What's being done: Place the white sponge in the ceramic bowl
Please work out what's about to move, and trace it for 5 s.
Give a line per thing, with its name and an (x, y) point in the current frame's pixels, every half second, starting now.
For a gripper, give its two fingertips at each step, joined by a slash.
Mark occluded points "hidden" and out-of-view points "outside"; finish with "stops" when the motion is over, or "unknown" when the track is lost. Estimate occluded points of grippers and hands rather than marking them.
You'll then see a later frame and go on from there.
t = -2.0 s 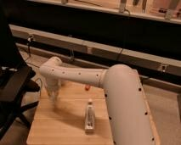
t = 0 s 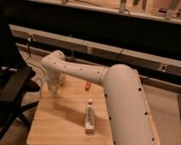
white sponge: (53, 91) (53, 91) (53, 90) (53, 87) (54, 85) (56, 84) (59, 83) (61, 82) (64, 81) (67, 80) (70, 79)
robot's right gripper: (55, 91)/(54, 91) (55, 90)/(54, 90) (55, 88)/(54, 88) (54, 87)/(53, 87) (57, 84)/(56, 84) (60, 81)/(59, 81) (62, 80)/(61, 80) (63, 79)/(62, 78) (68, 76)/(66, 76) (73, 75)/(72, 75) (76, 74)/(75, 74)

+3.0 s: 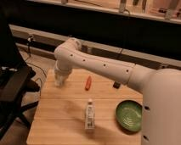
white sponge: (59, 83) (61, 82) (64, 81) (67, 80) (70, 79) (73, 78) (76, 77) (79, 76) (82, 75) (85, 74) (88, 72)
robot's right gripper: (62, 80)/(61, 80) (63, 79)/(62, 78) (68, 76)/(66, 76) (73, 75)/(72, 75) (76, 74)/(75, 74) (78, 73)/(77, 73) (81, 72)/(80, 72) (84, 72)/(83, 71) (87, 71)/(86, 71) (89, 71)/(88, 71) (91, 71)/(90, 71)

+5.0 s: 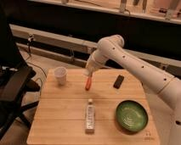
white sponge: (88, 72) (91, 74) (94, 75) (96, 77) (99, 78) (102, 80) (105, 81) (108, 82) (111, 84) (113, 85) (116, 87)
robot's right gripper: (91, 71)/(90, 71) (93, 71)/(92, 71) (95, 72)/(93, 72) (97, 73)/(96, 72) (99, 74)/(98, 73) (101, 75)/(100, 75) (104, 76)/(103, 76) (109, 78)/(108, 78) (112, 80)/(111, 79) (116, 82)/(115, 81) (120, 85)/(119, 84)

